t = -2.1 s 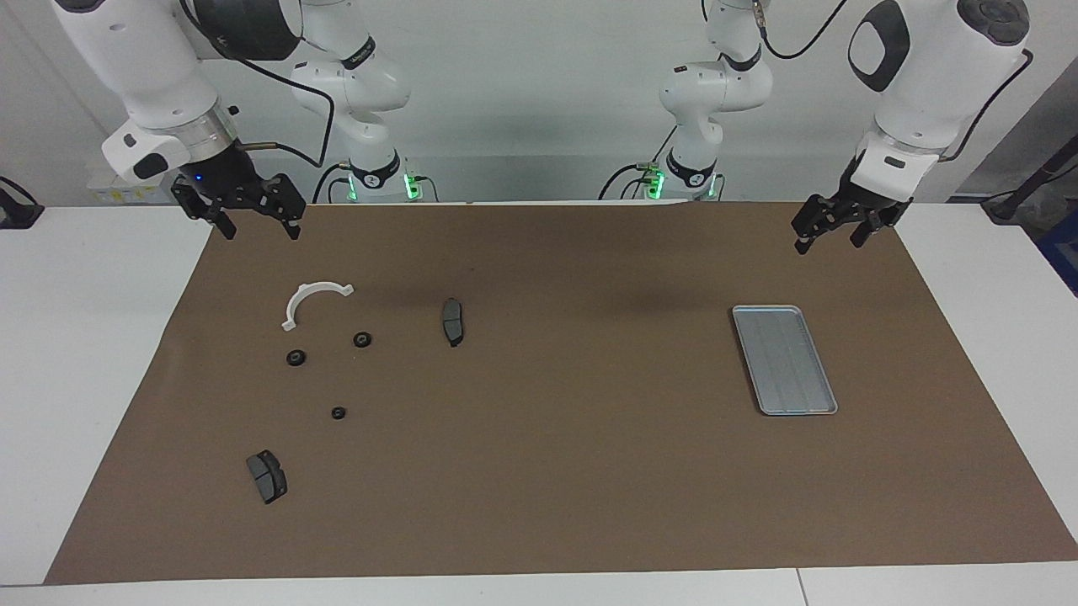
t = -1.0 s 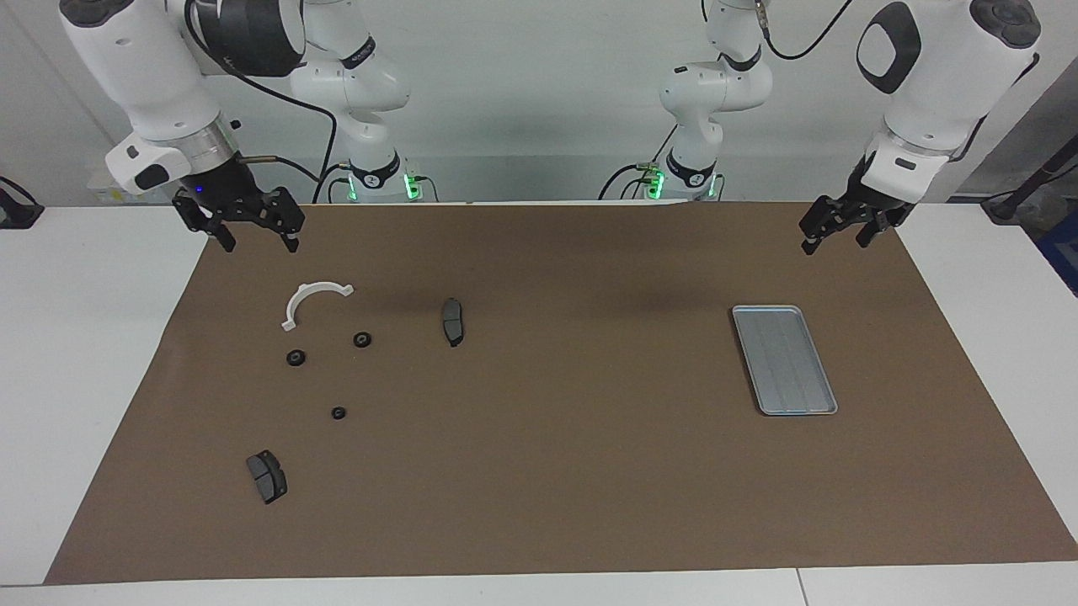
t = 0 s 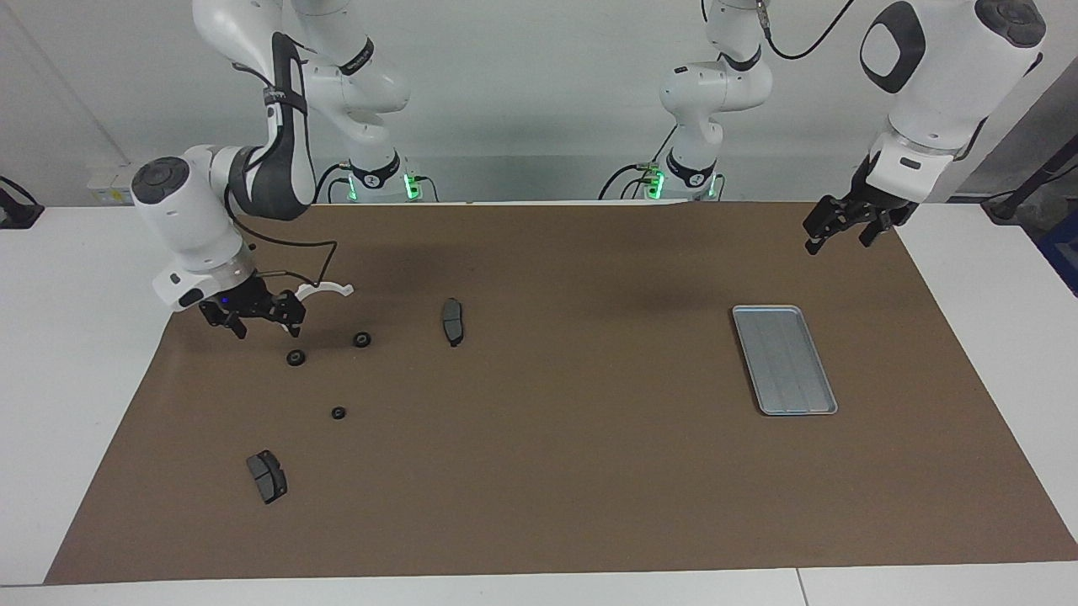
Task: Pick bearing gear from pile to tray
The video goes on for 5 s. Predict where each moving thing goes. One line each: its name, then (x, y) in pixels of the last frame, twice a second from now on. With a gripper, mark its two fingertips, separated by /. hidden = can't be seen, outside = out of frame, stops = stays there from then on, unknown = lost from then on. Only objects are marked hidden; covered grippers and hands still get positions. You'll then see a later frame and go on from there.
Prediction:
black bearing gear: (295, 357) (295, 357) (295, 357) (295, 357) (306, 358) (404, 350) (488, 340) (548, 342) stops
robot's left gripper: (815, 249)/(865, 241) (815, 249)/(865, 241) (815, 249)/(865, 241) (815, 249)/(865, 241) (815, 249)/(865, 241) (815, 249)/(865, 241) (814, 248)/(864, 241) (810, 247)/(860, 240) (755, 259)/(808, 253) (666, 293)/(716, 285) (606, 323)/(655, 316)
robot's right gripper: (245, 335)/(295, 334) (262, 362)/(309, 361) (272, 362)/(313, 360) (292, 364)/(309, 363) (301, 362)/(318, 361) (396, 353)/(412, 355) (483, 341)/(499, 343) (545, 344)/(562, 346) (518, 339)/(559, 347) (430, 338)/(474, 346) (354, 332)/(399, 334)

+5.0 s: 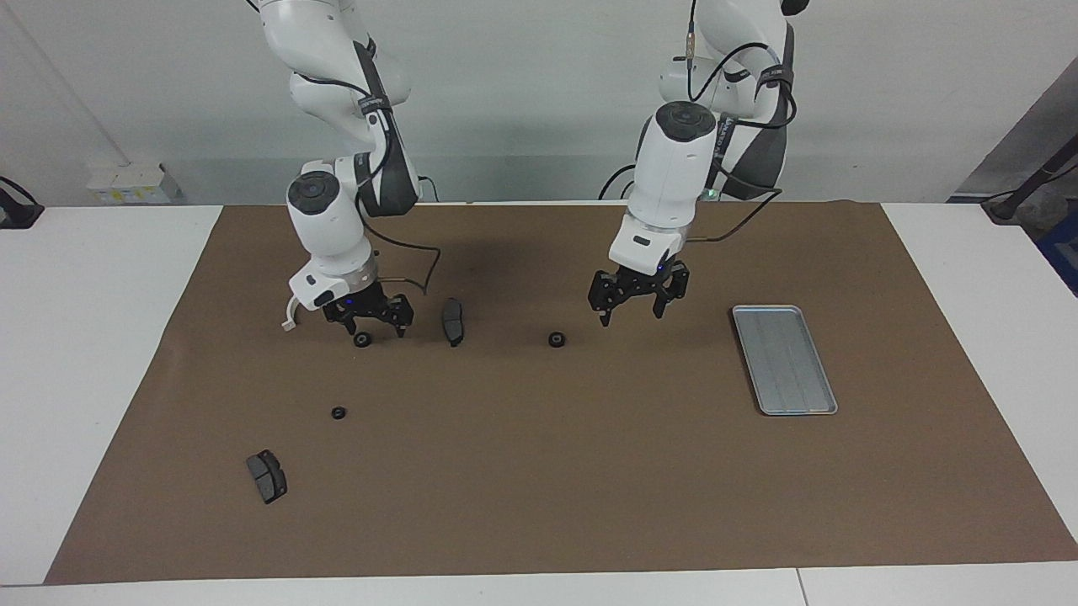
black bearing gear: (556, 340) (556, 340) (556, 340) (556, 340) (556, 340) (557, 341) (568, 346) (593, 355) (705, 368) (749, 358) (748, 345)
black bearing gear: (362, 338) (362, 338) (362, 338) (362, 340) (360, 345) (352, 348) (369, 343) (419, 330) (511, 322) (537, 333) (537, 340)
robot's left gripper: (607, 323)/(656, 315) (570, 351)/(617, 343) (548, 353)/(592, 349) (538, 345)/(580, 343) (540, 345)/(573, 344) (546, 347)/(568, 346) (550, 347)/(565, 347) (587, 364)/(604, 361) (702, 377)/(719, 374) (742, 364)/(759, 363) (743, 353)/(759, 352)
robot's right gripper: (356, 332)/(401, 335) (341, 334)/(385, 335) (346, 343)/(381, 344) (356, 345)/(372, 345) (353, 350)/(369, 350) (343, 353)/(360, 353) (337, 348)/(355, 349) (411, 333)/(429, 335) (503, 326)/(520, 328) (528, 337)/(545, 340) (488, 344)/(533, 353)

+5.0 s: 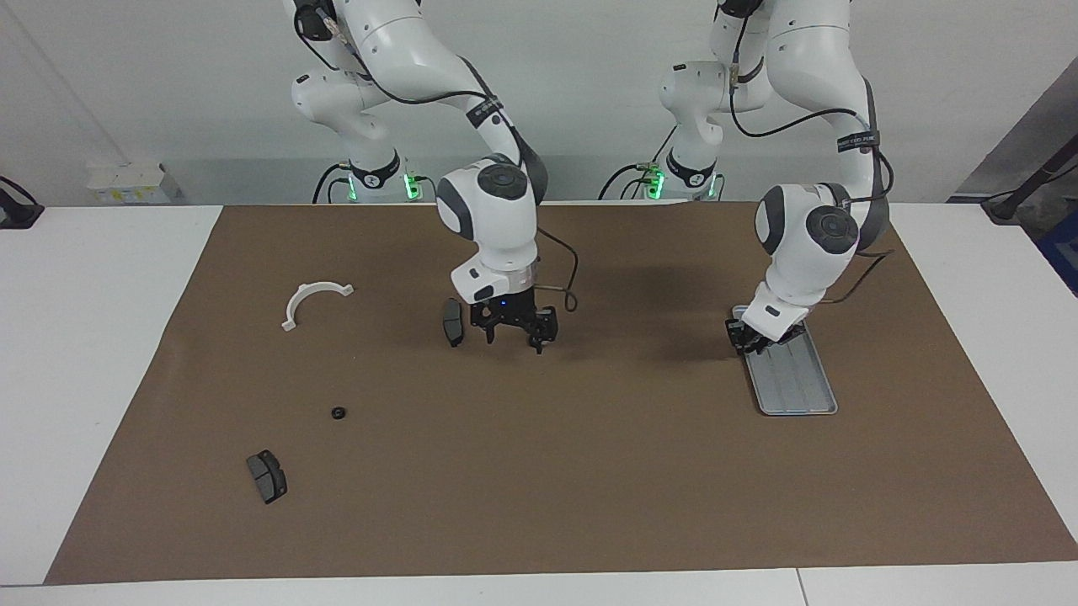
black bearing gear: (748, 345) (770, 350) stops
small black bearing gear: (339, 412) (339, 412) (339, 412) (339, 412) (339, 412) (339, 416) (340, 417) (341, 408) (343, 384) (351, 373) (401, 361)
robot's left gripper: (742, 353)/(759, 352) (759, 349)/(786, 350) (737, 351)/(783, 351) (651, 360)/(694, 354) (585, 356)/(627, 352) (557, 351)/(600, 350) (528, 339)/(572, 341) (521, 342)/(555, 344) (519, 340)/(547, 341) stops
robot's right gripper: (490, 343)/(535, 352) (393, 368)/(441, 377) (325, 385)/(374, 390) (324, 406)/(372, 413) (320, 416)/(359, 422) (334, 420)/(349, 422) (336, 422)/(347, 423) (334, 410)/(345, 411) (332, 381)/(344, 382) (344, 377)/(356, 378) (391, 367)/(402, 368)

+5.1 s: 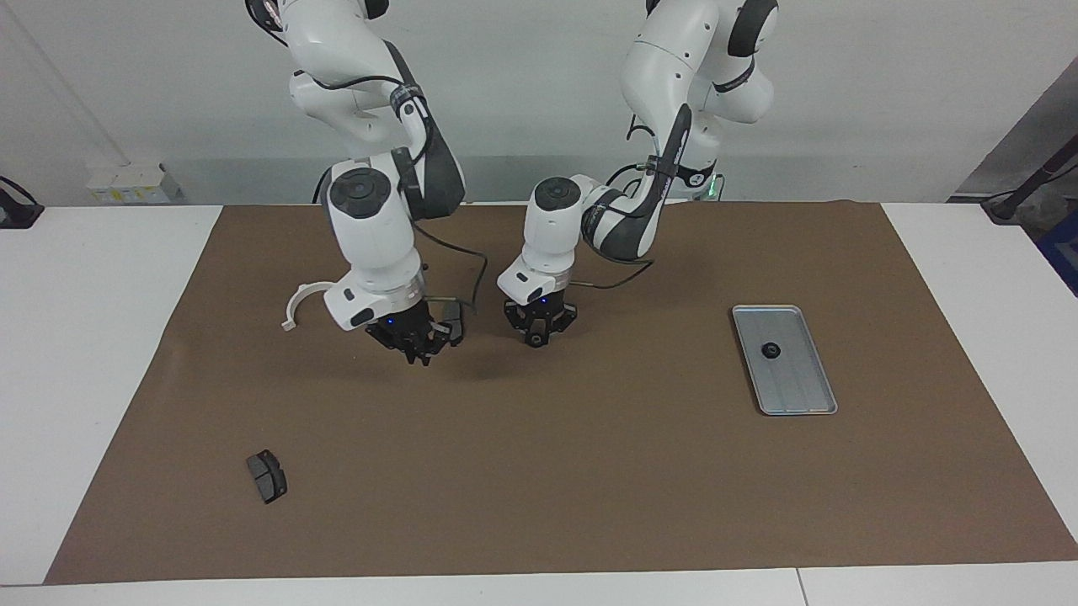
black bearing gear: (537, 340) (557, 352) (618, 377) (713, 379) (783, 358) (794, 339) (788, 332) stops
small black bearing gear: (418, 357) (458, 348) (483, 339) (513, 328) (527, 326) stops
robot's left gripper: (527, 341)/(543, 342) (536, 349)/(553, 349) (604, 381)/(621, 380) (712, 380)/(730, 380) (783, 361)/(801, 364) (789, 334)/(805, 339) (778, 330)/(812, 340) (685, 351)/(730, 349) (558, 342)/(600, 343) (518, 336)/(550, 340) (514, 326)/(538, 329)
robot's right gripper: (411, 361)/(422, 363) (462, 349)/(473, 351) (469, 347)/(479, 348) (512, 327)/(523, 327) (515, 333)/(537, 333) (458, 333)/(505, 337) (365, 320)/(415, 326) (240, 306)/(293, 313) (207, 256)/(265, 264) (224, 244)/(282, 250) (242, 243)/(302, 246)

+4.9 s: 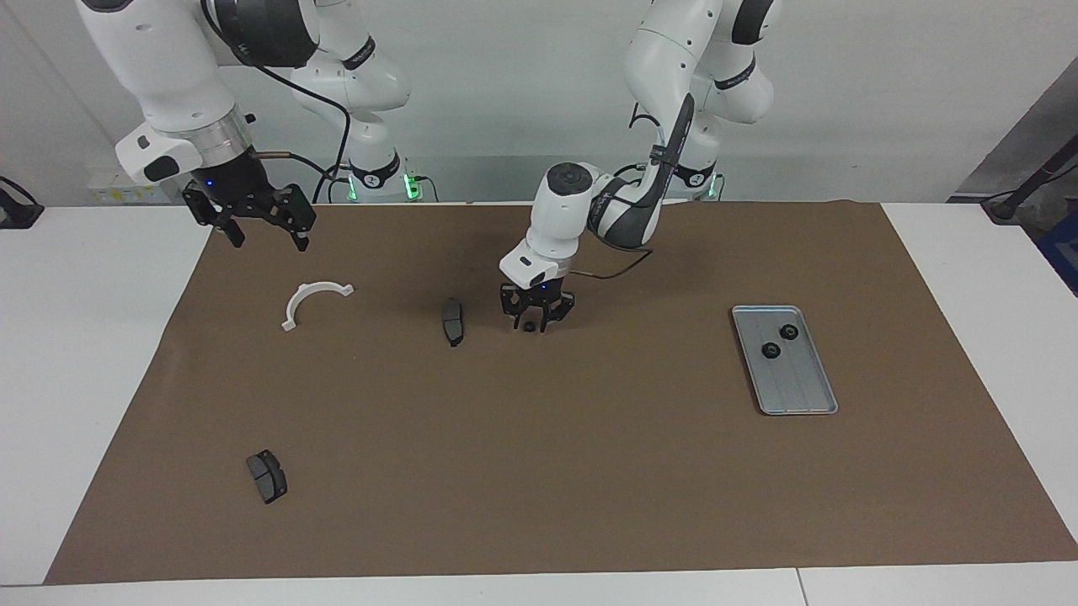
small black bearing gear: (529, 327) (529, 327) (528, 327) (526, 328) (555, 339) (650, 368) (769, 366) (792, 364) (786, 374) (768, 384) (772, 392)
robot's left gripper: (514, 327)/(540, 331) (514, 323)/(535, 326) (516, 322)/(532, 325) (519, 323)/(529, 324) (527, 331)/(538, 332) (631, 366)/(642, 365) (768, 361)/(779, 361) (790, 357)/(801, 358) (780, 369)/(791, 369) (768, 374)/(782, 374) (762, 369)/(789, 369)

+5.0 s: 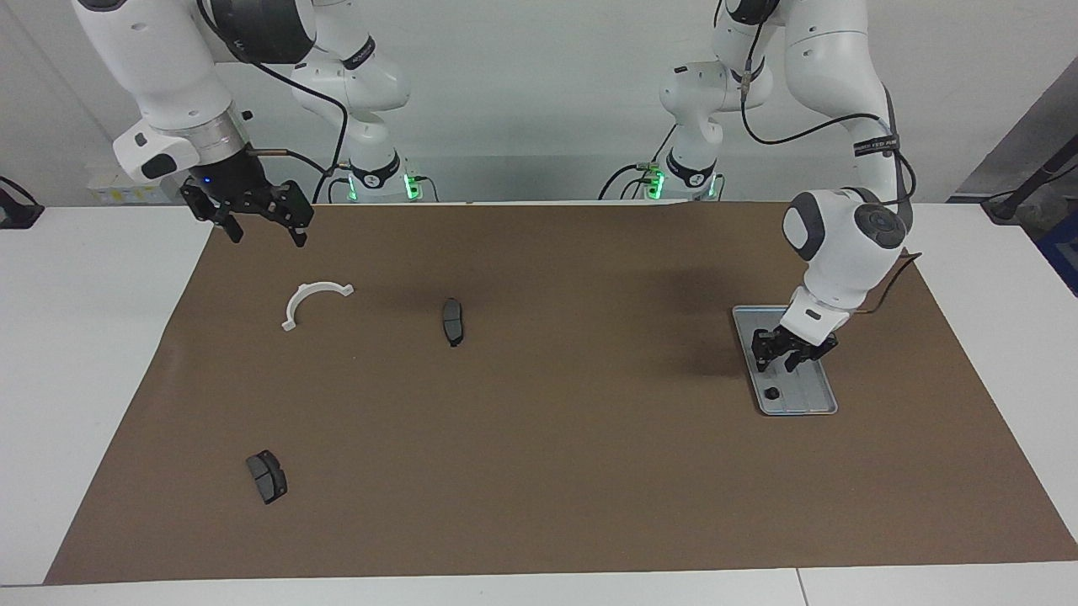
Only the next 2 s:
robot's left gripper: (762, 369)/(789, 369) (748, 336)/(795, 335) (743, 294)/(793, 291) (765, 242)/(818, 238) (773, 235)/(828, 230)

